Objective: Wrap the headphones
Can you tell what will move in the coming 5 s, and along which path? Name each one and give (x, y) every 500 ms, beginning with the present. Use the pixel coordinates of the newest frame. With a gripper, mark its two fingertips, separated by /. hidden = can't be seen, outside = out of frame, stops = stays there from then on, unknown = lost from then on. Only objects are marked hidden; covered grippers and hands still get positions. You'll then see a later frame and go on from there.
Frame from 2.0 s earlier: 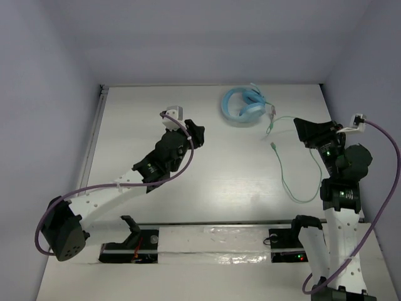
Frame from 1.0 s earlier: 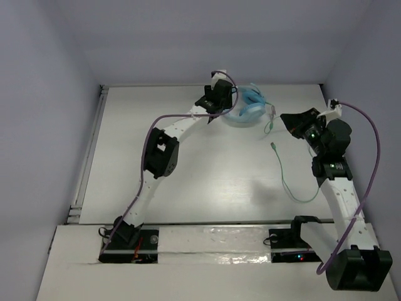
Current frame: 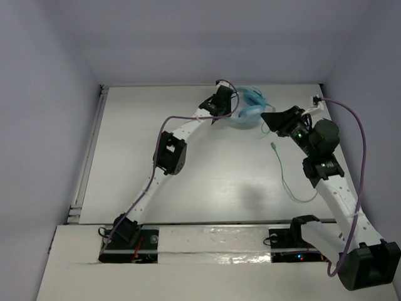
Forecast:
light blue headphones: (244, 106) (242, 115) (242, 114) (229, 106) (213, 77) (200, 55) (194, 50) (184, 45) (181, 50) (177, 37) (173, 37)
green headphone cable: (291, 153) (286, 158) (286, 158) (274, 158) (266, 148) (263, 140) (261, 139) (255, 136) (253, 136) (252, 131) (250, 131)
robot's left gripper: (221, 113)/(227, 114) (216, 120)/(223, 121) (218, 116)/(223, 116) (208, 117)/(210, 117) (184, 63)/(187, 63) (167, 51)/(171, 51) (160, 44)/(164, 44) (149, 40)/(153, 40) (147, 47)/(150, 46) (142, 35)/(145, 34) (136, 34)/(139, 33)
robot's right gripper: (262, 113)/(265, 114) (262, 114)/(265, 114) (261, 115)/(261, 115) (260, 116)/(260, 116) (254, 117)/(263, 114) (232, 136)/(240, 128) (232, 133)/(241, 127) (228, 143)/(235, 139) (242, 130)/(248, 127) (231, 150)/(241, 147) (228, 151)/(236, 149)

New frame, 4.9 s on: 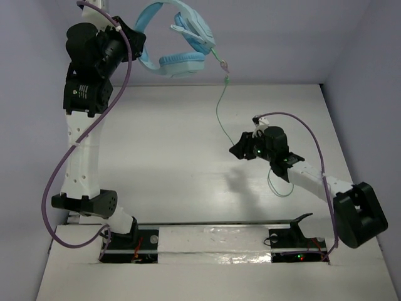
light blue headphones: (175, 38) (163, 34) (179, 71) (188, 86) (214, 121) (217, 134) (220, 136) (217, 130) (217, 105) (215, 104) (213, 109)
green headphone cable: (251, 132) (247, 130) (228, 140) (220, 155) (220, 167) (227, 150) (229, 163) (228, 163) (227, 144) (226, 140) (227, 145)
robot's left gripper: (140, 35)/(143, 34) (131, 36)/(134, 35) (153, 83)/(155, 81) (160, 92)/(162, 90) (186, 119)/(189, 118) (188, 127)/(191, 127) (195, 122)/(198, 123) (194, 123)/(197, 123) (192, 95)/(195, 95) (191, 95)/(194, 96) (188, 105)/(190, 105)
robot's right gripper: (229, 150)/(235, 148) (229, 146)/(233, 145) (205, 136)/(205, 136) (186, 179)/(186, 179) (193, 147)/(193, 147) (221, 111)/(221, 111) (233, 113)/(233, 112) (253, 105)/(264, 104) (236, 147)/(245, 144) (233, 148)/(233, 148) (243, 138)/(243, 138)

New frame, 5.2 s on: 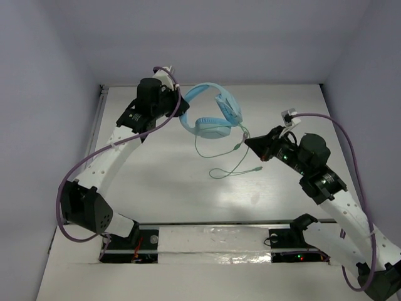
light blue headphones: (211, 110) (207, 122) (207, 129) (205, 122) (202, 113) (205, 112) (213, 133) (212, 133) (205, 124) (209, 115) (210, 104)
green headphone cable: (227, 149) (226, 130) (226, 137) (223, 138) (224, 136) (228, 132) (230, 134) (229, 138) (226, 135) (221, 135) (219, 128)
robot's left gripper: (186, 105)/(189, 105) (183, 115)/(186, 115) (185, 119)/(188, 120) (187, 115)/(189, 115) (175, 102)/(178, 102) (183, 99)/(185, 100) (191, 122)/(194, 123) (191, 117)/(194, 118) (185, 109)/(187, 110) (191, 102)/(193, 103) (190, 91)/(193, 92)
robot's right gripper: (245, 139)/(245, 139) (254, 95)/(254, 95) (260, 102)/(260, 102) (269, 110)/(269, 110) (254, 103)/(254, 103) (263, 104)/(263, 104) (258, 93)/(258, 93) (262, 104)/(262, 104) (262, 113)/(262, 113) (231, 121)/(234, 121) (212, 132)/(216, 130)

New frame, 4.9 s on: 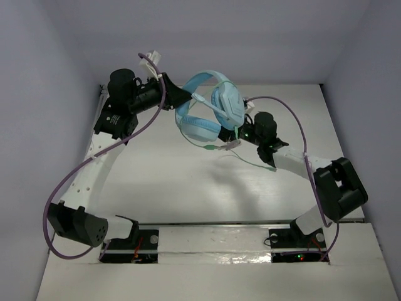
light blue headphones: (210, 106) (210, 92) (209, 78) (201, 75) (196, 95) (204, 125) (210, 150) (209, 155) (206, 147) (210, 137) (212, 124)
green headphone cable: (220, 130) (216, 118) (215, 108) (211, 107) (206, 124) (211, 146) (218, 160) (222, 161) (220, 155) (217, 143) (217, 133)
robot's left gripper: (191, 94)/(193, 95) (191, 79)/(193, 79) (187, 72)/(189, 71) (172, 70)/(174, 68) (165, 97)/(168, 96) (174, 127)/(178, 127) (181, 144)/(184, 144) (184, 147)/(187, 148) (182, 137)/(185, 137) (187, 124)/(190, 124) (188, 112)/(190, 113)
robot's right gripper: (212, 130)/(216, 129) (212, 140)/(217, 139) (207, 148)/(211, 147) (205, 162)/(205, 162) (191, 190)/(191, 190) (203, 163)/(203, 163) (223, 138)/(223, 138) (239, 129)/(239, 129) (240, 129)/(240, 129) (232, 134)/(236, 133) (226, 132)/(229, 131)

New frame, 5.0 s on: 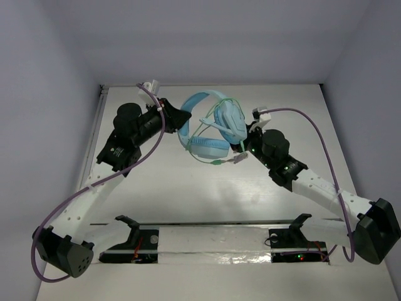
light blue headphones: (212, 125) (211, 114) (193, 108) (184, 113) (193, 118) (204, 125) (212, 141) (210, 135) (207, 130) (210, 127) (211, 127)
green headphone cable: (217, 134) (215, 123) (204, 114) (194, 113) (198, 121) (206, 130) (217, 145) (216, 142) (214, 139) (217, 136) (217, 137)
robot's left gripper: (187, 112)/(190, 113) (185, 107)/(187, 107) (169, 115)/(171, 114) (158, 126)/(160, 125) (164, 130)/(167, 128) (183, 124)/(186, 123) (187, 139)/(190, 139) (181, 128)/(184, 128) (177, 119)/(180, 119) (180, 114)/(183, 114) (181, 115)/(185, 115)
robot's right gripper: (226, 132)/(230, 131) (214, 137)/(214, 137) (189, 153)/(190, 153) (186, 156)/(186, 156) (199, 165)/(200, 165) (216, 148)/(217, 147) (207, 133)/(207, 133) (236, 108)/(237, 108) (239, 129)/(243, 128) (227, 144)/(231, 140) (231, 144)/(231, 144)

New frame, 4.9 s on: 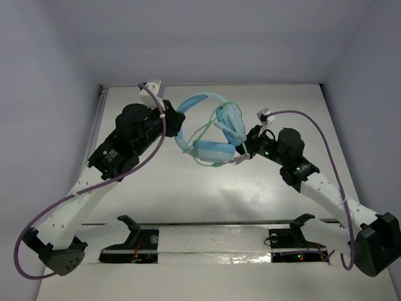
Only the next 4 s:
light blue headphones: (211, 127) (213, 127) (214, 127) (209, 119) (202, 121) (196, 119) (201, 112) stops
green headphone cable: (217, 137) (219, 137) (220, 137) (218, 129) (213, 129) (204, 122) (211, 114) stops
robot's left gripper: (181, 115)/(184, 115) (184, 114)/(187, 115) (185, 114)/(188, 114) (181, 116)/(184, 115) (176, 129)/(178, 127) (168, 135)/(170, 134) (175, 117)/(183, 112) (162, 123)/(180, 113) (132, 104)/(151, 91)
robot's right gripper: (228, 143)/(228, 143) (232, 142)/(238, 139) (227, 141)/(229, 141) (214, 152)/(214, 152) (199, 157)/(199, 157) (205, 168)/(209, 171) (218, 156)/(222, 157) (239, 143)/(240, 143) (263, 137)/(264, 137)

